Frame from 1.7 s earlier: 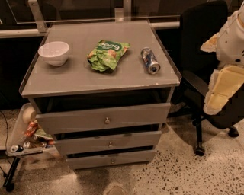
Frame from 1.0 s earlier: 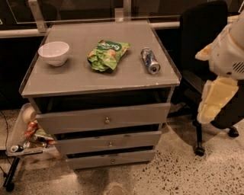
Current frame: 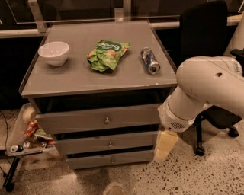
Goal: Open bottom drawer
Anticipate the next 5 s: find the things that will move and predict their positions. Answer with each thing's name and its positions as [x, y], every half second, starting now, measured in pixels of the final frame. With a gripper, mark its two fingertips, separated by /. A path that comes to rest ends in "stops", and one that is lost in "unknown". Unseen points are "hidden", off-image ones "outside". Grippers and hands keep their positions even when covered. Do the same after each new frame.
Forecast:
robot gripper with yellow fingers: [158, 109]/[158, 160] [153, 117]/[152, 166] [140, 131]/[137, 176] [135, 138]/[132, 179] [135, 144]/[130, 181] [136, 148]/[131, 182] [136, 150]/[131, 183] [136, 152]/[131, 185] [135, 154]/[128, 185] [134, 154]/[127, 183] [133, 153]/[126, 181]

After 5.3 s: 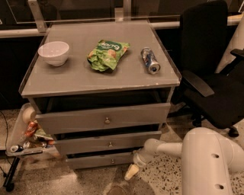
gray wooden drawer: [111, 158] [111, 158] [111, 158] [111, 158] [111, 158] [111, 158] [111, 158] [111, 159] [111, 160] [111, 162] [111, 164]
robot gripper with yellow fingers: [133, 152]/[126, 179] [134, 151]/[127, 176] [133, 151]/[126, 175] [132, 153]/[126, 173] [131, 155]/[127, 169] [130, 158]/[129, 163] [130, 159]/[130, 161] [130, 158]/[130, 161] [130, 158]/[130, 160] [130, 164]/[130, 167] [131, 170]/[130, 174]

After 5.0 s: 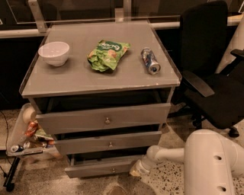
robot gripper with yellow fingers: [131, 170]/[130, 174] [132, 169]/[131, 173] [132, 169]/[132, 173] [133, 168]/[131, 176] [134, 163]/[128, 187] [133, 160]/[127, 186] [134, 156]/[127, 184] [135, 153]/[129, 180] [136, 151]/[130, 178] stops

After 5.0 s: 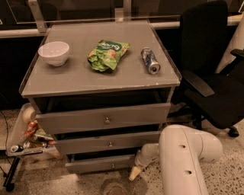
gray wooden drawer: [111, 161] [111, 161] [111, 162] [111, 163] [111, 164] [111, 165] [111, 166] [111, 169] [111, 169] stops
robot gripper with yellow fingers: [138, 152]/[131, 179] [136, 157]/[132, 173] [134, 162]/[133, 166] [135, 163]/[134, 166] [135, 164]/[134, 168] [136, 165]/[135, 170] [137, 167]/[136, 173] [138, 172]/[137, 178] [139, 172]/[137, 179] [139, 174]/[138, 180] [140, 175]/[138, 181]

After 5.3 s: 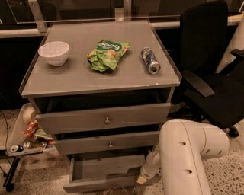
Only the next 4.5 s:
gray wooden drawer: [111, 171] [111, 173] [111, 174] [112, 175] [112, 177] [112, 177] [112, 178] [112, 179] stops
robot gripper with yellow fingers: [140, 176]/[138, 182] [141, 180]/[139, 187] [141, 181]/[139, 188] [142, 183]/[140, 190] [142, 186]/[141, 193] [142, 187]/[140, 193] [143, 189]/[141, 193] [143, 191]/[141, 193] [144, 193]/[142, 193] [144, 193]/[142, 193]

